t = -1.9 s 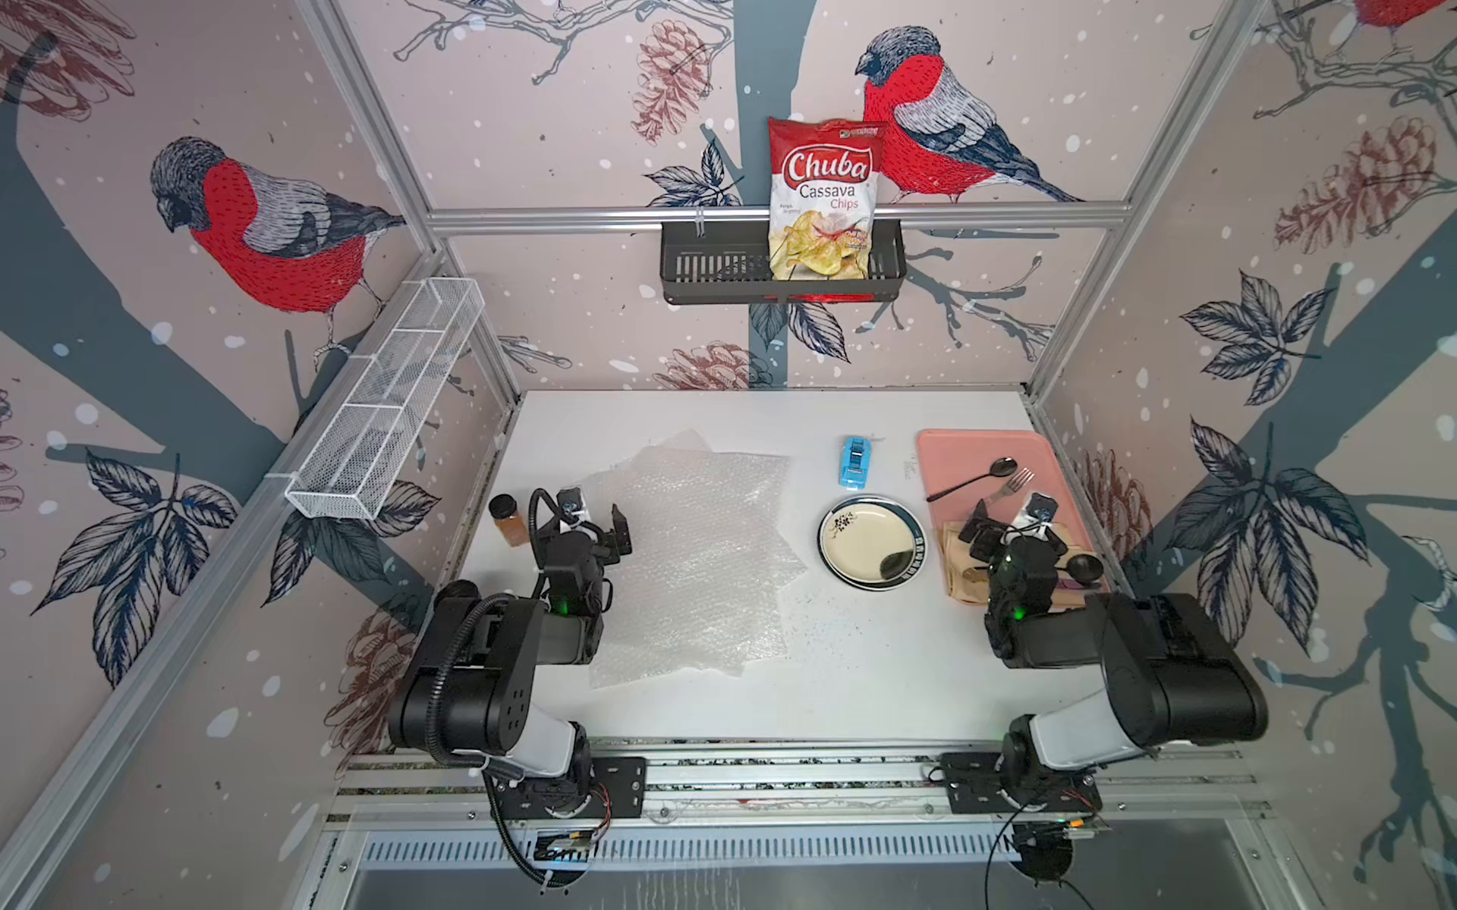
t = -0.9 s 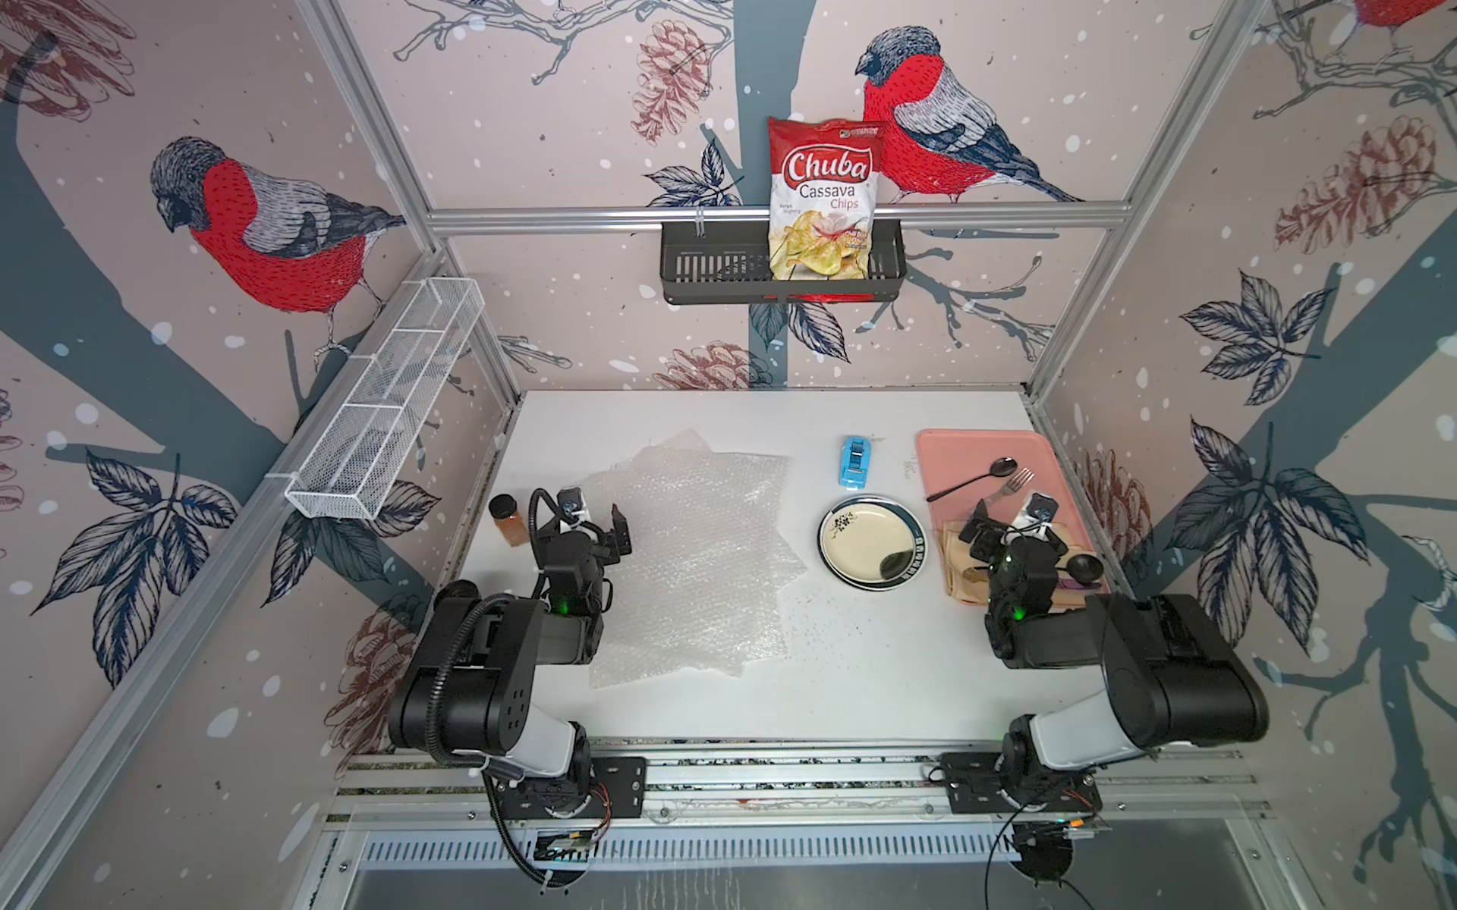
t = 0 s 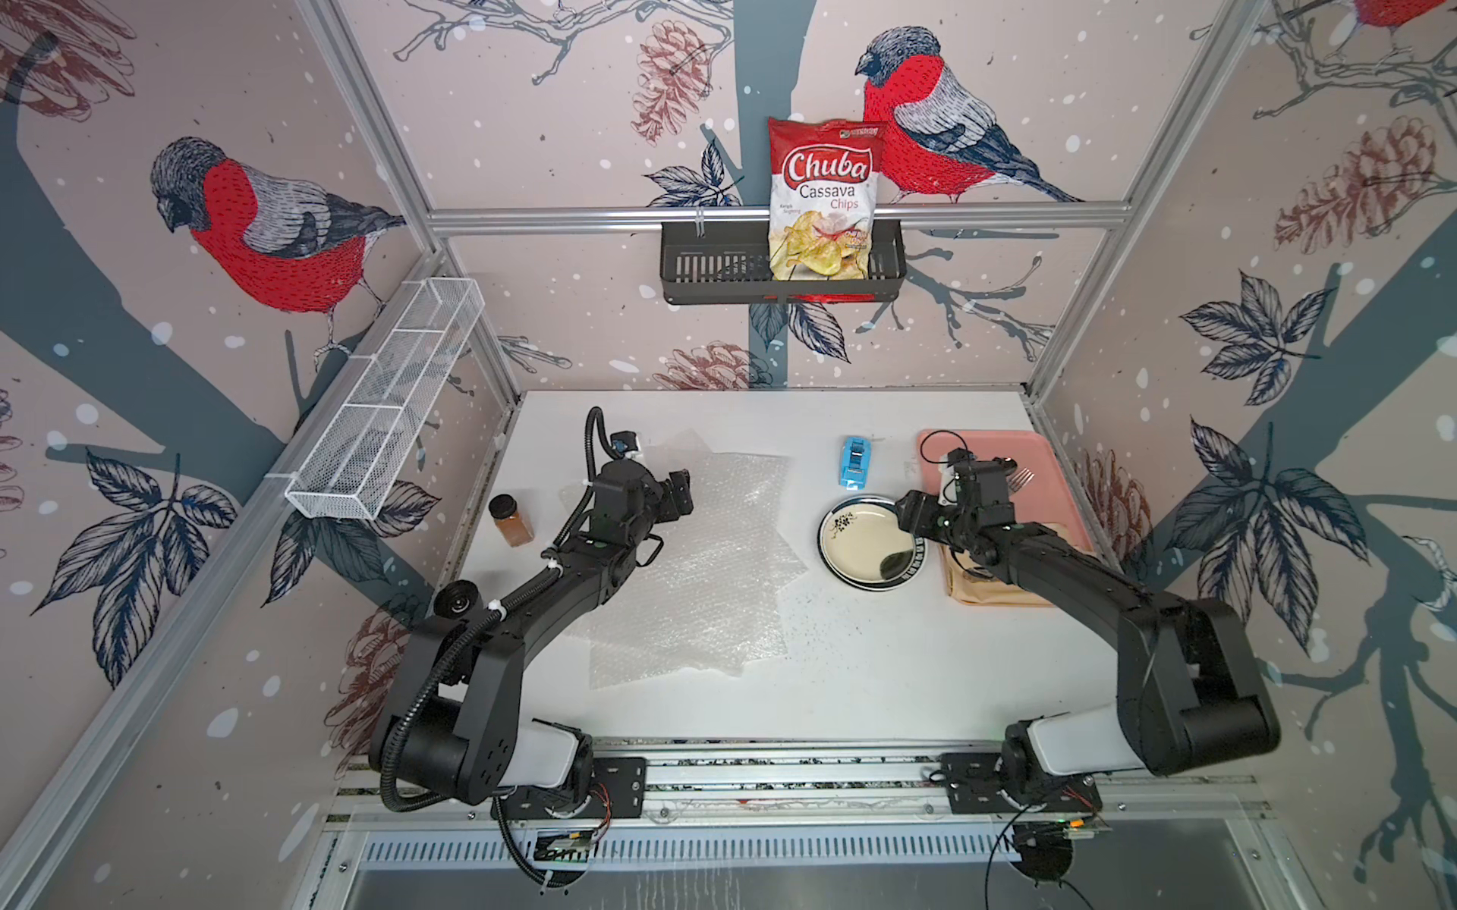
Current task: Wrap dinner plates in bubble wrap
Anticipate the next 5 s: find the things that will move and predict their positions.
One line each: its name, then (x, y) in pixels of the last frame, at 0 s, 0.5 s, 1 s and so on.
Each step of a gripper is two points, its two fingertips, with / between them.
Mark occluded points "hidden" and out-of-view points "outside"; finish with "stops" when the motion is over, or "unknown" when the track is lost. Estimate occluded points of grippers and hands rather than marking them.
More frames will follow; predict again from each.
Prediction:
small cream plate: (870, 541) (863, 541) (862, 541) (855, 539) (825, 530) (795, 520) (757, 514) (683, 523) (688, 544) stops
robot's left gripper: (644, 480)/(687, 472) (656, 500)/(698, 491) (657, 501)/(699, 491) (657, 501)/(699, 491) (655, 503)/(697, 493) (643, 507)/(686, 495) (595, 552)/(635, 525) (564, 617)/(594, 577) (565, 640)/(588, 604) (559, 631)/(574, 608) (568, 618)/(577, 602)
robot's right gripper: (897, 506)/(931, 516) (891, 530)/(916, 539) (893, 522)/(918, 530) (886, 540)/(904, 547) (893, 549)/(896, 551) (896, 530)/(897, 531) (782, 499)/(783, 500) (718, 514)/(720, 514) (723, 533)/(725, 534) (731, 514)/(737, 515) (758, 493)/(764, 496)

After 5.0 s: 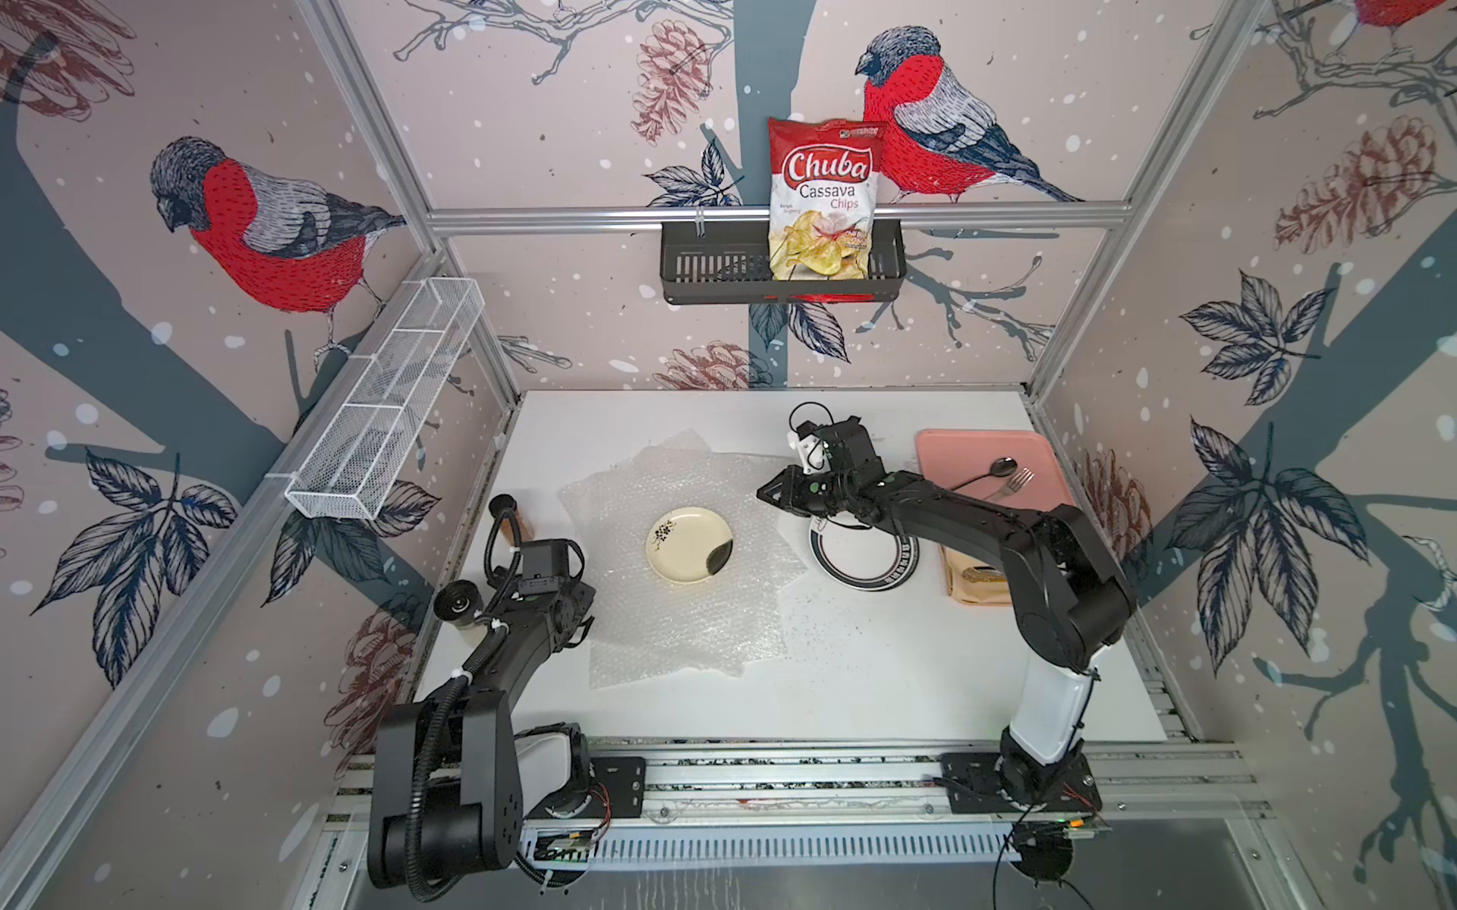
robot's left gripper: (568, 618)/(577, 602) (576, 634)/(593, 611) (577, 647)/(589, 628) (578, 631)/(578, 631) (578, 589)/(578, 589) (652, 520)/(652, 520) (685, 522)/(685, 522) stops
robot's right gripper: (758, 493)/(764, 496) (781, 487)/(788, 490) (799, 479)/(806, 483) (810, 480)/(817, 484) (808, 483)/(815, 487) (802, 487)/(809, 491) (768, 511)/(786, 513) (734, 624)/(755, 593) (722, 620)/(742, 579) (727, 628)/(745, 583) (723, 611)/(743, 568)

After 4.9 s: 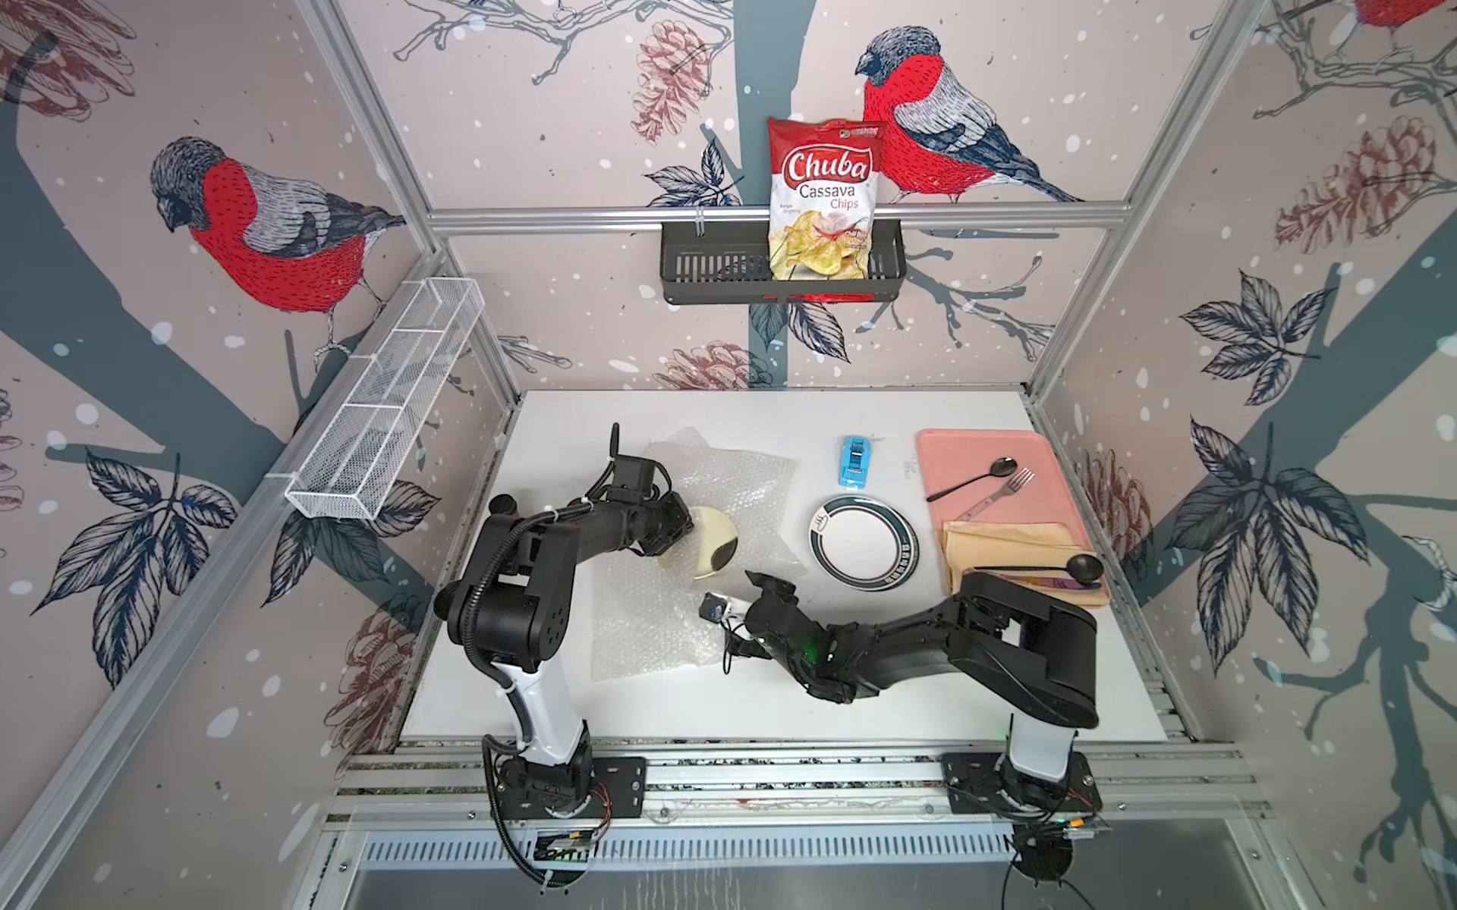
clear bubble wrap sheet: (692, 546) (690, 536) (687, 526) (684, 519) (681, 512) stops
robot's left gripper: (691, 526)/(691, 526) (689, 528)/(689, 528) (673, 530)/(684, 518) (648, 515)/(658, 501) (674, 532)/(689, 519) (671, 538)/(674, 536) (670, 537)/(676, 531) (659, 524)/(671, 513) (676, 513)/(684, 504) stops
robot's right gripper: (728, 617)/(747, 574) (700, 588)/(714, 560) (703, 537)/(705, 535) (689, 521)/(689, 521) (699, 524)/(700, 524) (704, 520)/(715, 511) (697, 534)/(697, 534) (678, 510)/(679, 509) (682, 507)/(685, 506) (702, 484)/(710, 482) (762, 464)/(782, 472)

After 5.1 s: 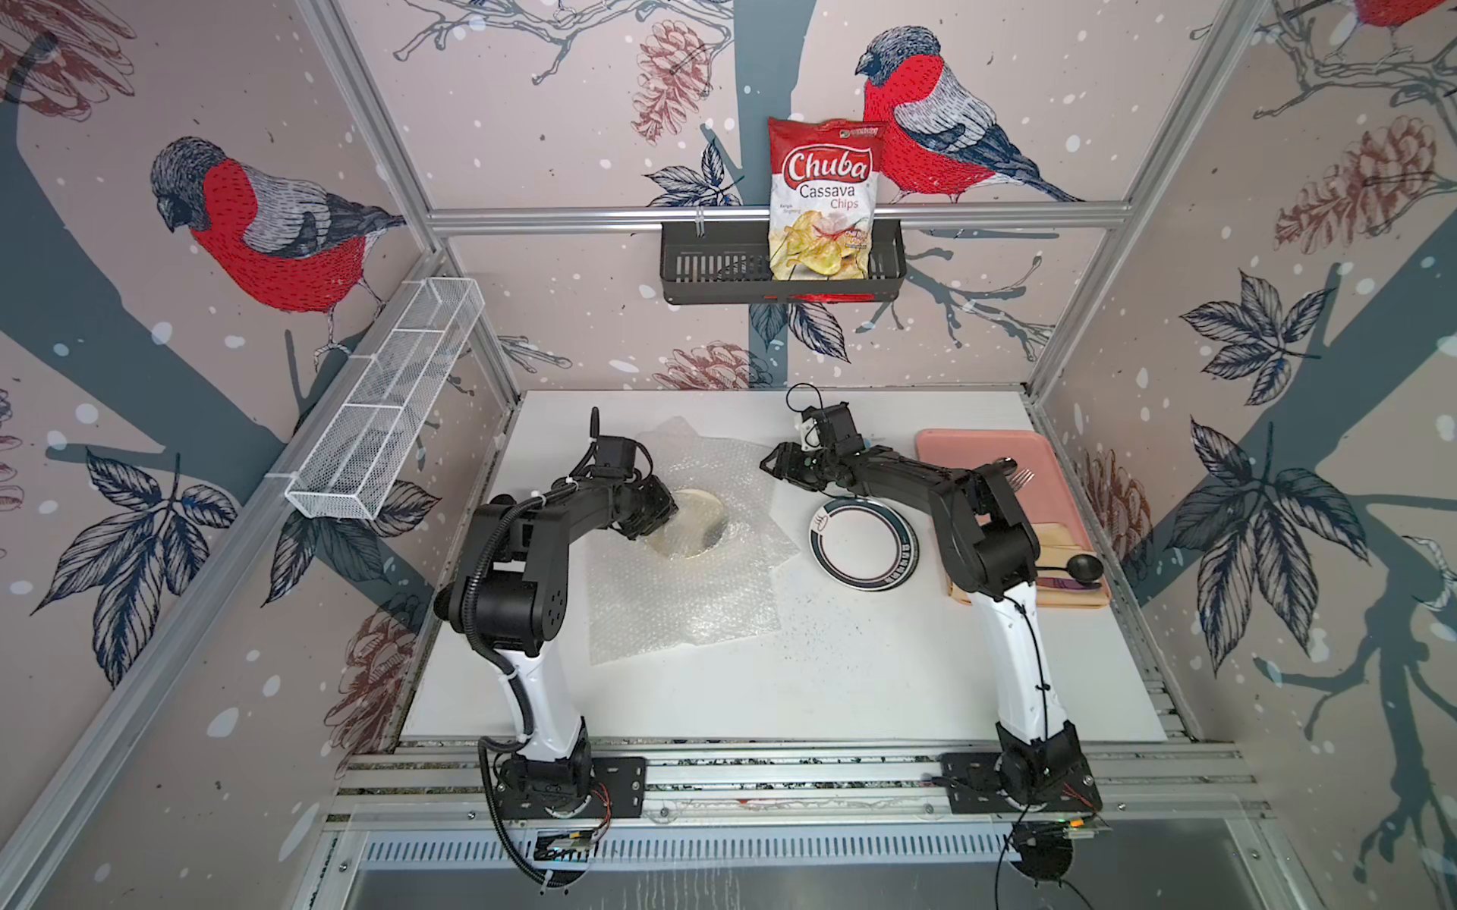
robot's left gripper: (668, 515)/(676, 507) (668, 517)/(676, 509) (669, 517)/(677, 509) (673, 517)/(681, 509) (668, 518)/(678, 506) (622, 461)/(637, 439) (623, 428)/(640, 409) (635, 445)/(652, 429) (640, 435)/(643, 431) (648, 437)/(648, 437) (690, 501)/(690, 501)
robot's right gripper: (761, 464)/(781, 472) (765, 447)/(772, 452) (743, 446)/(744, 447) (679, 489)/(679, 489) (682, 515)/(682, 515) stops

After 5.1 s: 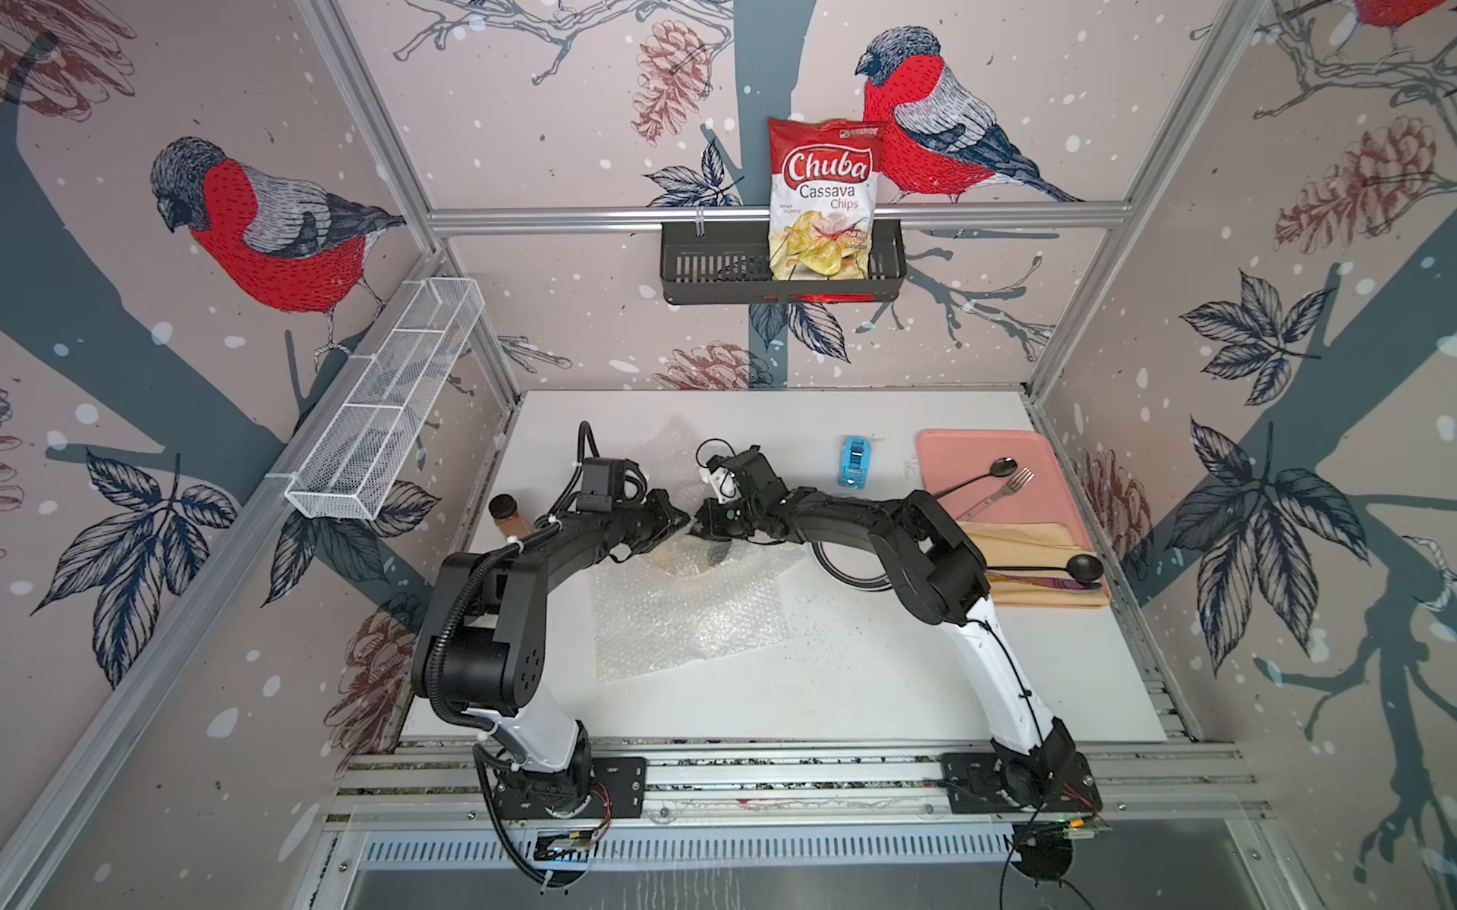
robot's left gripper: (689, 517)/(689, 517) (687, 540)/(687, 540) (686, 542)/(686, 541) (685, 542)/(692, 537) (675, 520)/(682, 514) (689, 560)/(692, 558) stops
robot's right gripper: (684, 529)/(686, 530) (695, 535)/(698, 535) (679, 502)/(681, 503) (700, 537)/(702, 537) (702, 538)/(704, 538) (704, 519)/(708, 519) (764, 440)/(769, 442) (843, 468)/(859, 473) (844, 481)/(863, 486) stops

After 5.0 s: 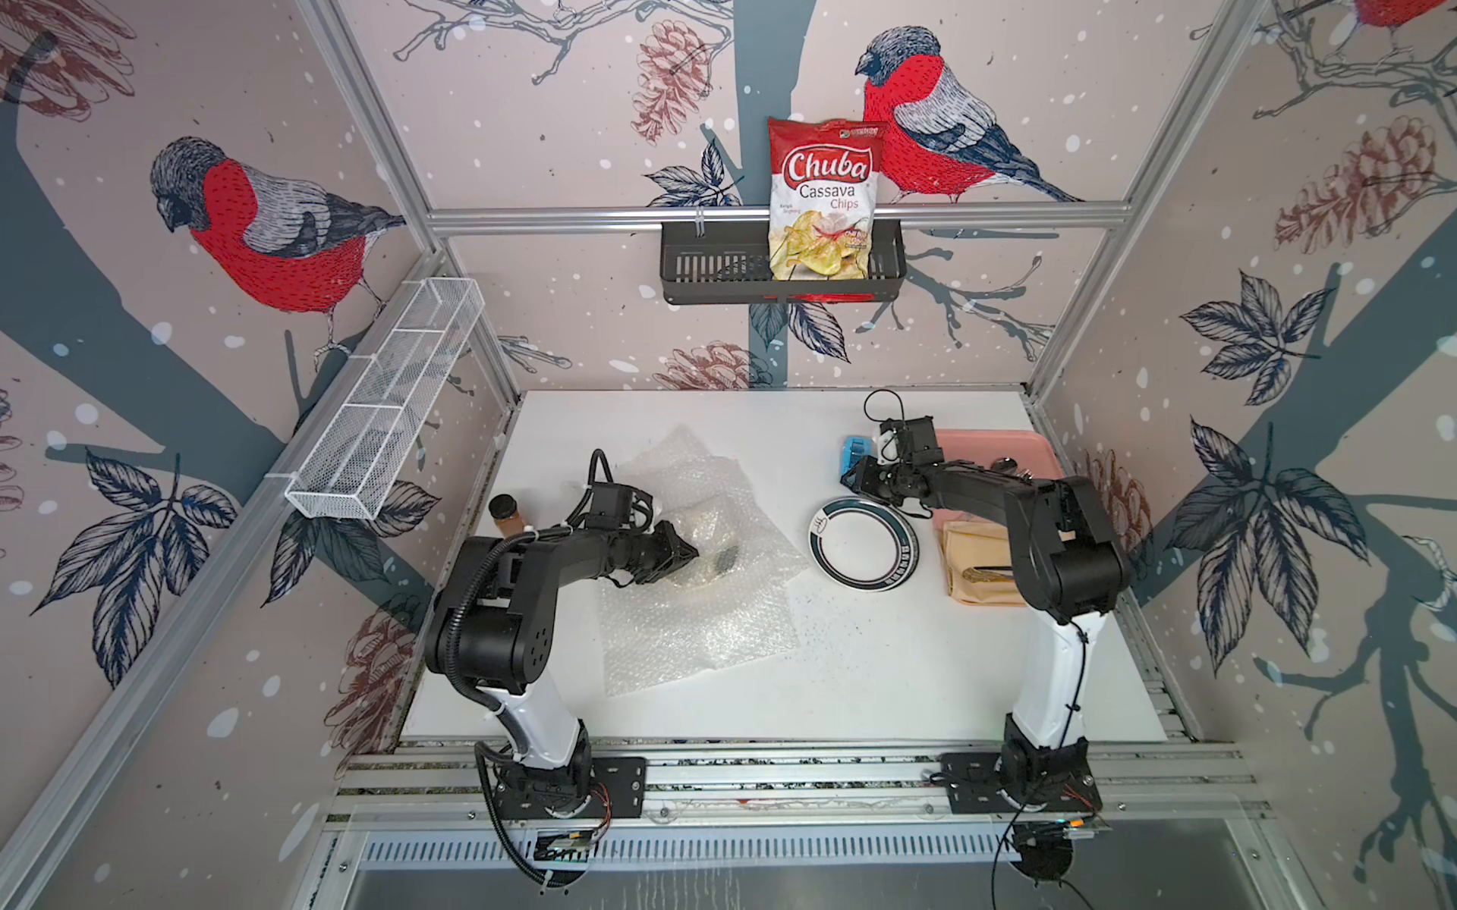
robot's right gripper: (841, 480)/(854, 485) (846, 483)/(849, 484) (849, 477)/(849, 478) (843, 472)/(843, 472) (840, 492)/(840, 492) (854, 483)/(873, 494) (869, 485)/(889, 497) (853, 474)/(865, 483) (848, 478)/(852, 482) stops

